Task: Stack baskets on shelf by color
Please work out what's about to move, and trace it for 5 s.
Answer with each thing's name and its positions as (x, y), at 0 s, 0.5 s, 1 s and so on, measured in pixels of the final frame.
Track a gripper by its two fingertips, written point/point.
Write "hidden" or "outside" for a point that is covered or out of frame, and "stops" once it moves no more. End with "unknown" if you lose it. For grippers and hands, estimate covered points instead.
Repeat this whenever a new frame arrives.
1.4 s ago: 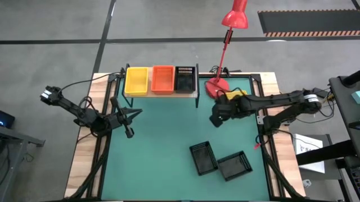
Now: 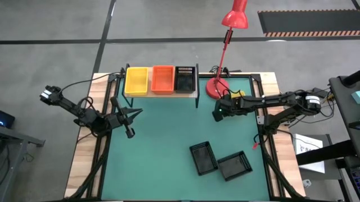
yellow plastic basket: (237, 102) (216, 114) (195, 125) (176, 129) (167, 130) (165, 131) (165, 131) (165, 131) (165, 131) (166, 131) (170, 136)
robot's left gripper: (142, 109)/(142, 110) (145, 111)/(145, 111) (155, 122)/(155, 122) (155, 124)/(155, 124) (161, 132)/(161, 132) (163, 134)/(163, 134) (172, 141)/(172, 141) (173, 150)/(173, 150) (173, 139)/(175, 144) (173, 142)/(175, 147) (174, 147)/(174, 147)
robot's right gripper: (222, 110)/(223, 109) (218, 117)/(218, 117) (204, 139)/(204, 139) (181, 141)/(181, 141) (172, 142)/(172, 141) (184, 139)/(183, 133) (192, 134)/(192, 129) (203, 129)/(203, 123) stops

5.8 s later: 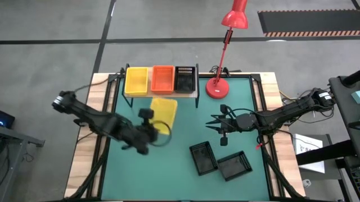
yellow plastic basket: (163, 115) (137, 81) (135, 75) (137, 75) (136, 76) (137, 76) (137, 77) stops
robot's left gripper: (161, 132)/(161, 132) (138, 97)/(138, 97) (136, 89)/(136, 89) (137, 87)/(137, 87) (136, 88)/(136, 88) (137, 88)/(137, 88) (137, 89)/(137, 89) (137, 86)/(137, 89) (137, 86)/(138, 89) (141, 100)/(141, 100) (137, 98)/(137, 98)

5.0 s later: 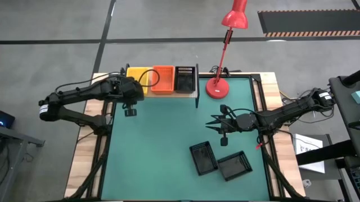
black plastic basket: (204, 158) (204, 158) (204, 158) (204, 158) (204, 158) (204, 158) (202, 154) (199, 147) (195, 140) (192, 125) (189, 103)
robot's left gripper: (137, 98)/(137, 98) (138, 94)/(138, 94) (152, 109)/(152, 109) (168, 133)/(168, 133) (168, 133)/(168, 133) (166, 129)/(166, 129) (166, 129)/(166, 129) (160, 126)/(160, 126) (157, 124)/(157, 124) (152, 122)/(152, 122) (151, 121)/(151, 121)
robot's right gripper: (205, 126)/(205, 125) (205, 126)/(205, 125) (206, 131)/(206, 129) (204, 155)/(203, 149) (209, 172)/(207, 165) (209, 179)/(208, 172) (207, 180)/(206, 174) (204, 174)/(204, 174) (198, 165)/(198, 165) (189, 131)/(189, 131) (187, 91)/(187, 91)

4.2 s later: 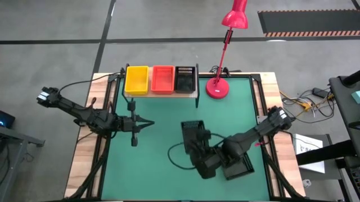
black plastic basket: (194, 137) (191, 116) (188, 95) (186, 78) stops
robot's right gripper: (194, 153)/(194, 153) (187, 113)/(187, 113) (185, 87)/(185, 87) (183, 85)/(183, 85) (182, 88)/(182, 86) (183, 91)/(183, 88) (185, 122)/(185, 121) (190, 153)/(190, 152) (200, 168)/(200, 167) (217, 167)/(218, 165) (225, 177)/(229, 174)

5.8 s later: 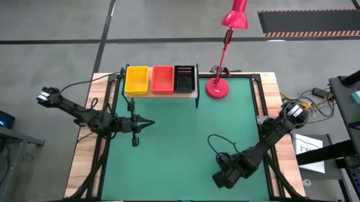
black plastic basket: (236, 166) (236, 164) (220, 153) (193, 137) (186, 134) (184, 134) (183, 134) (183, 134) (183, 134) (184, 134) (186, 132)
robot's left gripper: (155, 122)/(155, 122) (155, 122)/(155, 122) (156, 123)/(156, 123) (163, 128)/(163, 128) (167, 135)/(167, 141) (174, 140)/(174, 146) (186, 145)/(186, 151) (187, 143)/(187, 148) (186, 144)/(187, 148) stops
robot's right gripper: (223, 180)/(228, 177) (221, 175)/(225, 172) (215, 170)/(215, 170) (193, 147)/(193, 147) (186, 145)/(186, 145) (190, 146)/(189, 141) (200, 149)/(199, 145) (206, 150)/(205, 146) (207, 147)/(207, 143) (207, 147)/(207, 143) (212, 146)/(212, 143)

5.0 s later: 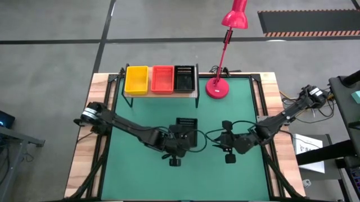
black plastic basket: (186, 132) (193, 116) (190, 83) (187, 75) (186, 75) (185, 76) (185, 78) stops
robot's left gripper: (186, 146)/(186, 146) (189, 132)/(189, 132) (189, 99)/(189, 99) (185, 85)/(185, 85) (186, 86)/(186, 86) (185, 87)/(185, 87) (186, 87)/(186, 89) (187, 94)/(187, 97) (179, 85)/(179, 89) (180, 86)/(180, 89) (177, 133)/(177, 134)
robot's right gripper: (212, 146)/(212, 143) (217, 151)/(216, 148) stops

